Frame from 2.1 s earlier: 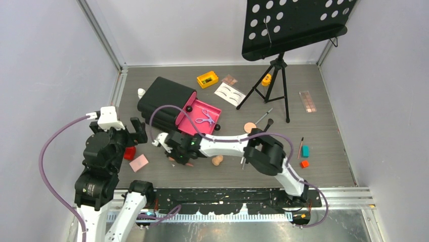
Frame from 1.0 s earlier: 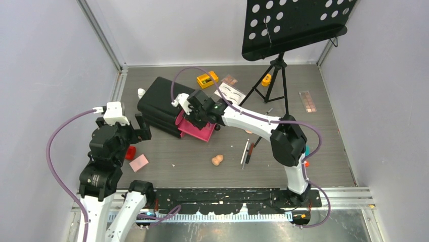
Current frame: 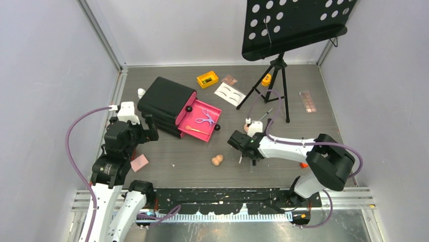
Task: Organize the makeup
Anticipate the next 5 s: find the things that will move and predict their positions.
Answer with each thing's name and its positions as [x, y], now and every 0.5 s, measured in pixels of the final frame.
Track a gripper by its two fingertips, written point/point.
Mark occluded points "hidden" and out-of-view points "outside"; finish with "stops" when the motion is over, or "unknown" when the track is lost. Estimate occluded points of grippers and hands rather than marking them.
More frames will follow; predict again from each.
red lip gloss with black cap: [253, 156] [254, 156] [253, 156] [246, 154] [236, 152] [230, 151] [229, 151] [229, 151] [229, 152] [225, 146] [222, 139]
white makeup pencil: [243, 151] [235, 149] [229, 146] [231, 146] [229, 147] [226, 146] [224, 146] [223, 146] stops
thin grey makeup pencil: hidden hidden [249, 164] [242, 162] [232, 160] [226, 159] stops
robot's right gripper: [249, 152]/[258, 153] [253, 152]/[259, 154] [251, 154]/[256, 155] [247, 151]/[249, 151] [240, 146]/[243, 146] [233, 147]/[237, 147] [227, 142]/[232, 143] [227, 146]/[231, 146] [226, 145]/[228, 145] [228, 145]/[230, 145] [207, 122]/[209, 120]

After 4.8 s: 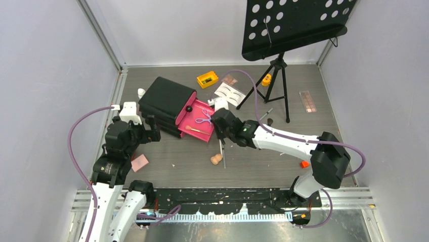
red lip gloss with black cap: [222, 139] hidden hidden [202, 126] [202, 126] [202, 126] [202, 126] [202, 126] hidden [202, 126] [202, 126]
thin grey makeup pencil: [224, 158] [224, 158] [224, 158] [224, 158] [225, 158] [226, 159] hidden hidden hidden [208, 130] [208, 130]
robot's right gripper: [216, 129]/[218, 128] [193, 120]/[194, 118] [196, 125]/[204, 116] [225, 146]/[232, 145] [223, 151]/[228, 150] [223, 151]/[225, 151] [235, 139]/[236, 139] [202, 119]/[202, 119] [191, 124]/[191, 124] [194, 124]/[197, 119] [220, 124]/[229, 121]

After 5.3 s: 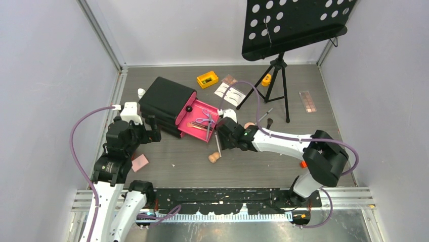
white makeup pencil: [218, 145] [218, 145] [224, 147] hidden hidden hidden hidden [204, 118] [203, 123] stops
robot's right gripper: [222, 144]/[232, 140] [217, 148]/[226, 145] [225, 145]/[225, 145] [236, 134]/[236, 134] [209, 122]/[209, 122] [199, 125]/[200, 124] [206, 122]/[211, 116] [210, 113]/[217, 110] [205, 115]/[213, 112] [206, 114]/[214, 111] [210, 112]/[217, 110]

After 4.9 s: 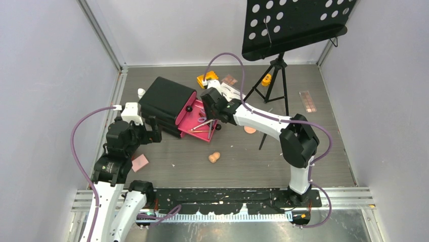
white makeup pencil: [202, 125] [202, 125] [202, 126] [199, 129] [197, 132] stops
thin grey makeup pencil: [210, 129] [209, 129] [208, 128] hidden hidden hidden [197, 123] stops
long black makeup brush: [265, 134] [265, 134] [265, 134] [265, 134] [265, 134] [265, 134] [265, 134] [265, 134] [265, 134] [265, 134] [246, 132]
robot's right gripper: [210, 112]/[218, 110] [210, 115]/[216, 114] [205, 113]/[206, 113] [192, 122]/[193, 121] [195, 127]/[199, 123] [200, 125]/[204, 122] [218, 122]/[223, 120] [266, 129]/[273, 131] [266, 132]/[272, 134] [268, 133]/[268, 134] [255, 132]/[255, 132]

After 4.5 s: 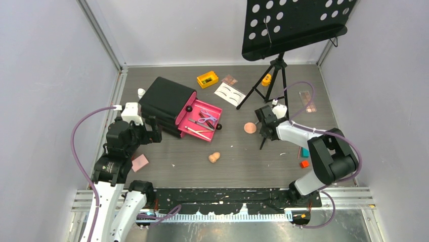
long black makeup brush: [265, 134] [244, 131] [222, 129] [210, 128] [204, 128] [201, 126] [199, 126] stops
robot's right gripper: [268, 133]/[268, 134] [252, 133]/[253, 133] [221, 127]/[221, 127] [209, 128]/[209, 127] [203, 126]/[204, 126] [198, 126]/[198, 126] [196, 126]/[196, 125] [193, 124]/[194, 123] [198, 128]/[202, 124] [217, 117]/[223, 115] [256, 108]/[264, 110]

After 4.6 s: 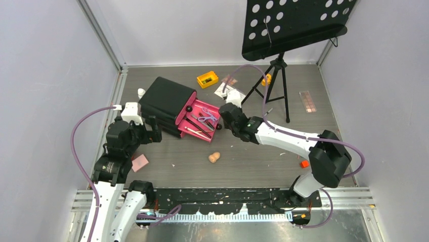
silver eyeliner pen: [264, 116] hidden hidden hidden hidden hidden hidden [205, 124] stops
robot's right gripper: [228, 117]/[235, 116] [261, 108]/[269, 111] [261, 112]/[268, 115] [263, 114]/[267, 116] [267, 116]/[267, 116] [256, 118]/[257, 118] [221, 121]/[221, 121] [203, 123]/[203, 123] [197, 123]/[200, 120] [219, 121]/[225, 118] [258, 121]/[267, 122]

